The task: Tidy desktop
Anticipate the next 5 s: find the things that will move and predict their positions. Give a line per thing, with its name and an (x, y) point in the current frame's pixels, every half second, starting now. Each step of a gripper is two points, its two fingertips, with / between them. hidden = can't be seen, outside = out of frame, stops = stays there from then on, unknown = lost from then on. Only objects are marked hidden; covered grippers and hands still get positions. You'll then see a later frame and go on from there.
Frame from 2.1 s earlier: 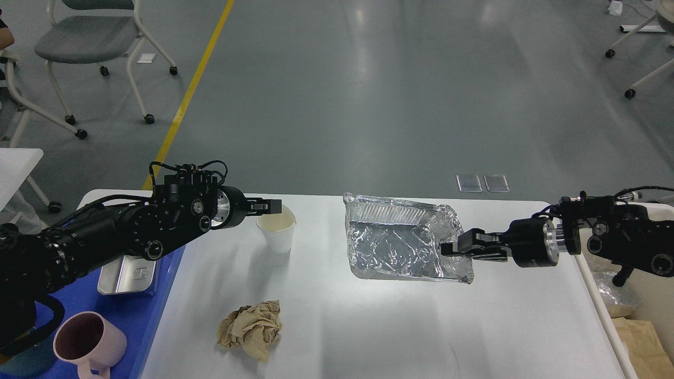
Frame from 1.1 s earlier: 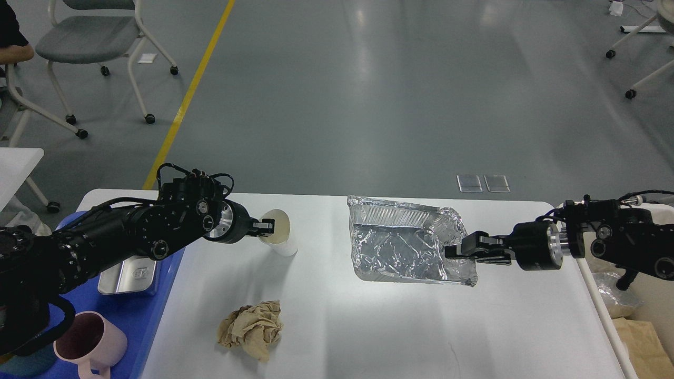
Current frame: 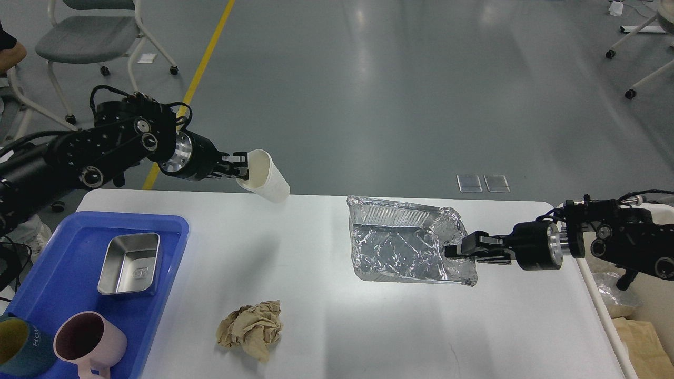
white paper cup: (263, 176) (320, 101) (419, 151) (419, 209) (424, 225) (439, 237) (452, 239) (452, 239) (451, 240) (449, 243) (449, 246)
robot's left gripper: (244, 171)/(244, 171) (309, 90)/(309, 90) (416, 168)/(416, 168) (402, 193)/(402, 193) (408, 204)/(405, 203) (418, 206)/(409, 203) (440, 196)/(403, 184) (424, 168)/(383, 159) (269, 161)/(236, 155) (187, 204)/(153, 193) (89, 224)/(48, 220)

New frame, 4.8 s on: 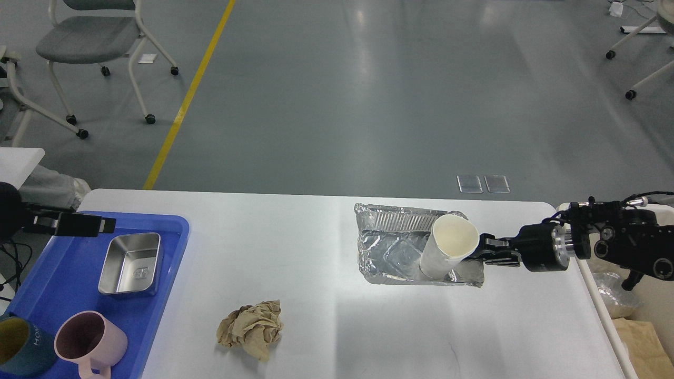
white paper cup: (449, 245) (450, 246) (446, 248) (447, 248) (448, 248) (449, 248) (449, 248) (439, 255) (432, 258) (430, 256) (427, 249)
aluminium foil tray: (417, 246) (418, 247) (413, 247) (415, 247) (416, 247) (416, 247) (416, 247) (407, 254) (400, 259) (398, 257) (396, 250)
crumpled brown paper: (251, 328) (251, 328) (251, 328) (251, 328) (254, 332) (252, 339) (237, 329) (257, 224) (320, 218) (355, 239) (357, 235)
robot's left gripper: (117, 221)/(78, 214) (57, 222)/(14, 220) (155, 256)/(121, 248) (228, 294)/(198, 280) (263, 317)/(237, 302) (258, 319)/(258, 319) (245, 308)/(245, 308) (232, 187)/(232, 187) (343, 192)/(343, 192) (364, 224)/(364, 224) (367, 221)/(360, 217)
robot's right gripper: (450, 254)/(450, 254) (450, 255)/(450, 255) (446, 256)/(446, 256) (448, 256)/(448, 256) (449, 256)/(449, 256) (449, 256)/(449, 256) (449, 255)/(449, 255) (445, 260)/(445, 260) (430, 268)/(430, 268) (429, 260)/(429, 260) (428, 256)/(428, 256)

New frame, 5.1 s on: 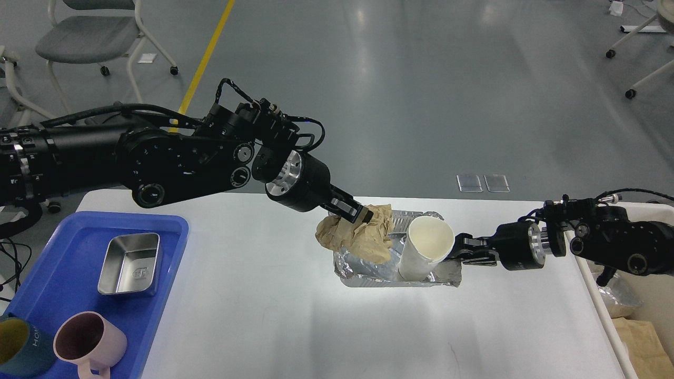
white paper cup: (427, 247) (425, 245) (436, 237) (501, 201) (573, 194) hidden hidden (657, 310) hidden hidden hidden
aluminium foil tray: (396, 248) (392, 246) (398, 240) (469, 196) (560, 194) (612, 225) (661, 257) (645, 292) (635, 338) (635, 338) hidden
crumpled brown paper: (357, 234) (365, 246) (374, 244) (446, 194) (543, 187) (600, 219) (654, 252) (626, 283) hidden hidden hidden
robot's left gripper: (370, 217)/(363, 212) (401, 210)/(372, 194) (415, 192)/(381, 175) (344, 59)/(316, 80) (222, 29)/(212, 65) (171, 34)/(172, 73) (144, 36)/(171, 77) (124, 34)/(165, 70) (117, 42)/(165, 72) (127, 45)/(176, 71) unknown
robot's right gripper: (428, 255)/(428, 255) (427, 252)/(427, 252) (432, 246)/(432, 246) (500, 203)/(500, 203) (606, 222)/(606, 222) outside outside outside outside (663, 196)/(633, 227) unknown

